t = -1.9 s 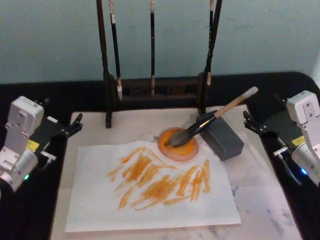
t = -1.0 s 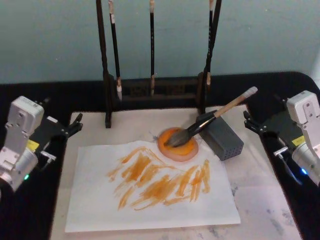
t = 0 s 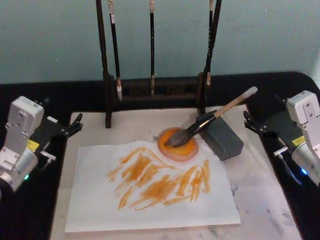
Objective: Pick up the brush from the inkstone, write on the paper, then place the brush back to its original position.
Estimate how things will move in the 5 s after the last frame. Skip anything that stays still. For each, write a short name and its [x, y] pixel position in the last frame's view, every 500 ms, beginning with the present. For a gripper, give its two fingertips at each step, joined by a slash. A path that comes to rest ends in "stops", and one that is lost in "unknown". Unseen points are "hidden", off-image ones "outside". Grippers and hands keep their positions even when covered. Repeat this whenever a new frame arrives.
robot's right gripper: [245, 111]/[274, 95] [245, 111]/[274, 95] [245, 111]/[274, 95] [246, 111]/[274, 95] [243, 108]/[270, 99] [237, 100]/[257, 106] [231, 96]/[247, 108] [227, 91]/[241, 105] [228, 92]/[242, 107] [228, 92]/[241, 106] [232, 96]/[238, 102]

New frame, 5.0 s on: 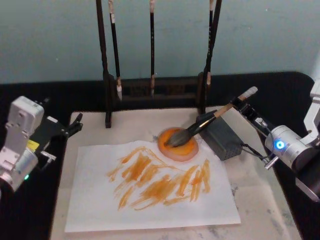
large calligraphy brush: [209, 119] [209, 119] [210, 113] [209, 100] [211, 96] [216, 102] [218, 111] [219, 121] [215, 131] [213, 136] [211, 137]
robot's right gripper: [232, 96]/[238, 102] [234, 98]/[237, 101] [235, 95]/[237, 98] [232, 75]/[235, 77] [227, 70]/[232, 69] [227, 79]/[232, 76] [224, 91]/[230, 87] [223, 103]/[228, 99] [216, 116]/[222, 110] [212, 125]/[217, 120] [210, 127]/[215, 121]

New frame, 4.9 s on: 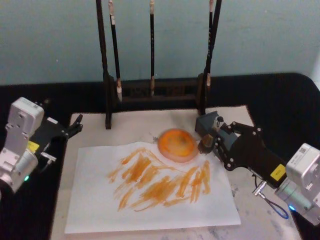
large calligraphy brush: [211, 136] [211, 139] [211, 141] [210, 142] [203, 145] [193, 151] [185, 153] [189, 136] [205, 112] [208, 107] [208, 106]
robot's right gripper: [210, 126]/[215, 120] [209, 129]/[214, 123] [207, 133]/[212, 127] [209, 133]/[214, 127] [204, 137]/[208, 131] [192, 144]/[196, 138] [182, 146]/[187, 139] [191, 125]/[196, 119] [216, 90]/[221, 88] [228, 76]/[232, 76] [228, 80]/[231, 82]

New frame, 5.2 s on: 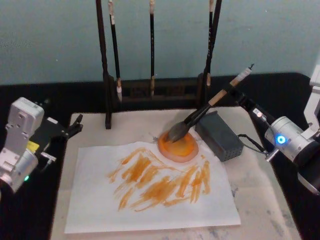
large calligraphy brush: [208, 106] [208, 107] [210, 110] [209, 113] [208, 114] stops
robot's right gripper: [228, 82]/[230, 84] [229, 85]/[231, 87] [233, 87]/[235, 89] [231, 90]/[233, 93] [231, 93]/[233, 95] [231, 94]/[233, 96] [229, 91]/[234, 97] [226, 89]/[237, 99] [227, 89]/[239, 101] [238, 99]/[252, 108] [226, 106]/[252, 100]

